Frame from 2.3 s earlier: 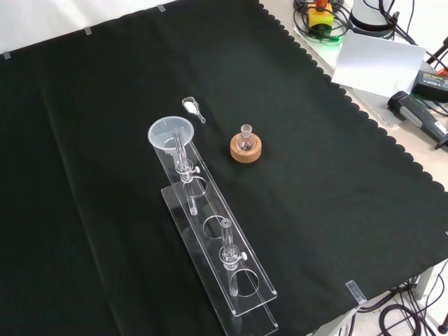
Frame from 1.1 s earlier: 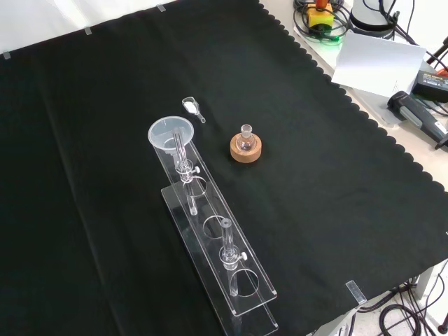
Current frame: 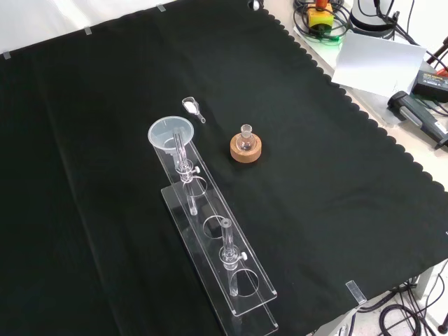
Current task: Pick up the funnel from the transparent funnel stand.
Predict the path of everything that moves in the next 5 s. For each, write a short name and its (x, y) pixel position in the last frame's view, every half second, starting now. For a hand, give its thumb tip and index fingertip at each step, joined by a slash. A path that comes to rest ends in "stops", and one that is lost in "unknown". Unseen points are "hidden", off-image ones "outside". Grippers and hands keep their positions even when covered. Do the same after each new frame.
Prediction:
white five-fingered robot hand: (255, 9)/(170, 0) (251, 32)/(165, 20) (247, 55)/(161, 40) (243, 73)/(157, 60) (238, 88)/(153, 78) (234, 103)/(149, 97) (230, 113)/(146, 110) (225, 124)/(141, 122) (219, 132)/(137, 133) (217, 139)/(136, 142) (214, 144)/(134, 147)

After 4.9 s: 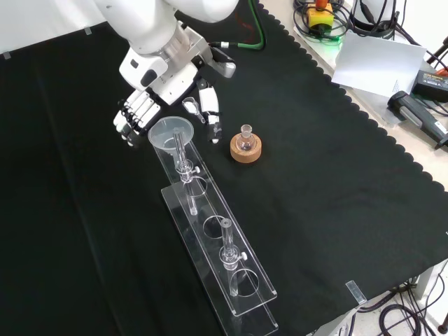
translucent plastic funnel: (171, 136) (171, 136) (171, 136) (171, 136) (169, 133) (166, 128) (162, 122) (157, 122) (154, 123) stops
transparent acrylic funnel stand: (216, 239) (216, 239) (216, 239) (216, 239) (214, 236) (212, 229) (209, 223) (202, 224) (198, 224) stops
glass separatory funnel with stopcock: (185, 169) (185, 169) (185, 169) (185, 169) (183, 165) (180, 158) (176, 151) (172, 152) (169, 153) stops
glass separatory funnel with stopcock: (230, 255) (230, 255) (230, 255) (230, 255) (227, 248) (221, 236) (215, 224) (210, 230) (207, 234) stops
white five-fingered robot hand: (214, 143)/(134, 146) (216, 147)/(137, 151) (213, 146)/(135, 149) (210, 146)/(132, 147) (208, 148)/(130, 148) (205, 150)/(128, 150) (202, 153)/(125, 152) (197, 152)/(121, 150) (192, 149)/(117, 146) (187, 143)/(112, 140) (185, 140)/(110, 136)

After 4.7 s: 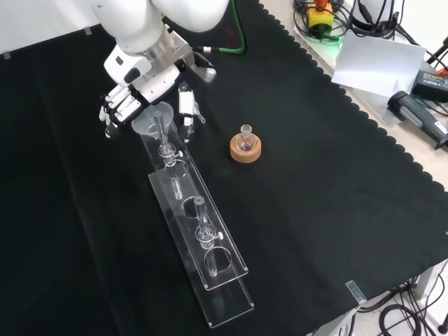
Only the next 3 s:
translucent plastic funnel: (153, 123) (153, 123) (153, 123) (152, 117) (151, 111) (150, 104) (150, 89)
white five-fingered robot hand: (186, 141)/(110, 137) (184, 139)/(110, 136) (182, 136)/(109, 135) (180, 130)/(113, 128) (177, 123)/(117, 121) (174, 117)/(121, 113) (175, 103)/(120, 98)

